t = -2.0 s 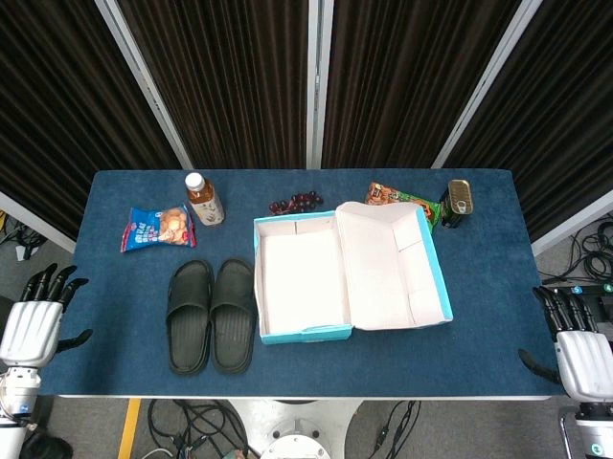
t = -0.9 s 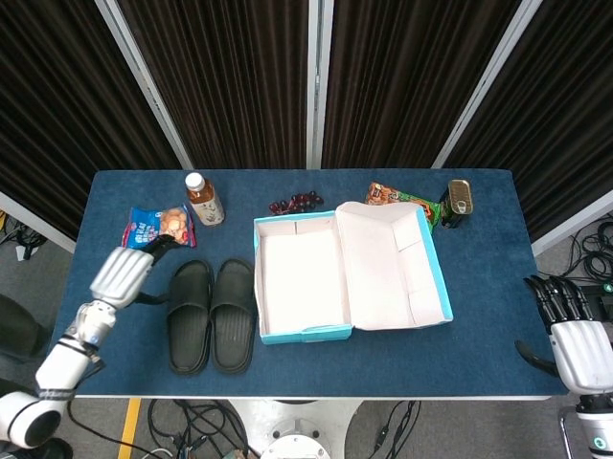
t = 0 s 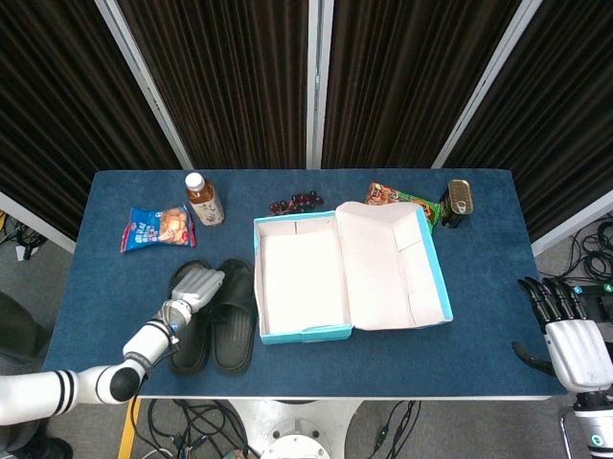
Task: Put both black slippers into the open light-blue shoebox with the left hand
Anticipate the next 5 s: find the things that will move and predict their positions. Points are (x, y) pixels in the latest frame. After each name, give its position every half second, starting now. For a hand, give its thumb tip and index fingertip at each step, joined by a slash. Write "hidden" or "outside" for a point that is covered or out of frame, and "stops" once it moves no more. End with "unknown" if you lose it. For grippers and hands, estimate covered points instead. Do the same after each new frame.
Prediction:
black slipper: (233, 316) (230, 322) (216, 303) (251, 269) (292, 257) (314, 256) (323, 271) (326, 279) stops
left robot hand: (216, 306)/(239, 273) (216, 309)/(237, 281) (210, 294)/(222, 258) (236, 263)/(247, 219) (276, 252)/(282, 206) (299, 254)/(306, 209) (308, 269)/(314, 228) (312, 276)/(320, 236) (312, 274)/(318, 213) (293, 275)/(304, 211) (218, 277)/(230, 216)
right robot hand: (512, 342)/(518, 279) (515, 342)/(521, 279) (516, 340)/(523, 277) (517, 338)/(523, 275) (519, 335)/(525, 273) stops

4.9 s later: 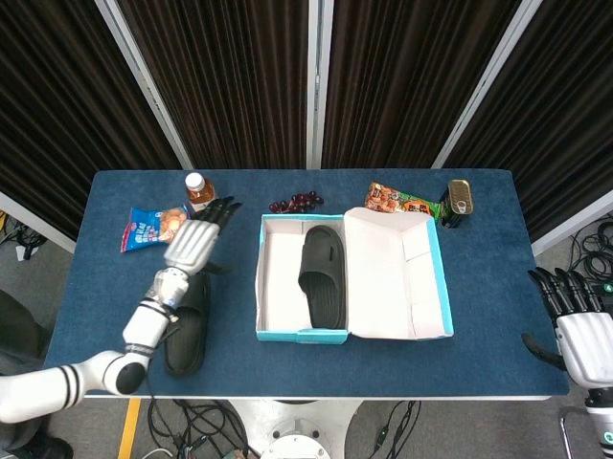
black slipper: (185, 317) (185, 317) (184, 319) (191, 306) (240, 270) (279, 265) (286, 269) (286, 281) stops
left robot hand: (230, 270)/(240, 204) (172, 307)/(187, 265) (172, 307)/(184, 270) (181, 295)/(188, 261) (224, 262)/(230, 228) (263, 258)/(273, 225) (272, 266)/(280, 234) (273, 276)/(279, 247) (274, 279)/(280, 233) (277, 285)/(287, 243) (284, 302)/(300, 269)
right robot hand: (522, 334)/(529, 271) (512, 332)/(515, 269) (515, 332)/(520, 269) (518, 332)/(523, 270) (520, 333)/(525, 270) (520, 334)/(526, 271) (519, 334)/(525, 271) (519, 335)/(524, 271) (521, 335)/(526, 272) stops

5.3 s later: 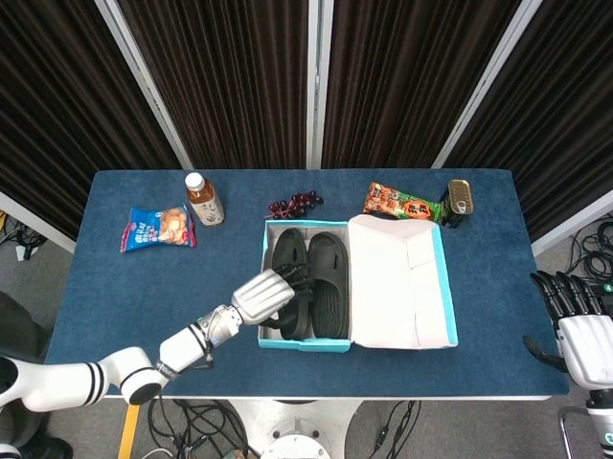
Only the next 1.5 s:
left robot hand: (292, 319)/(312, 290) (290, 327)/(306, 298) (285, 303)/(294, 270) (119, 268)/(122, 240)

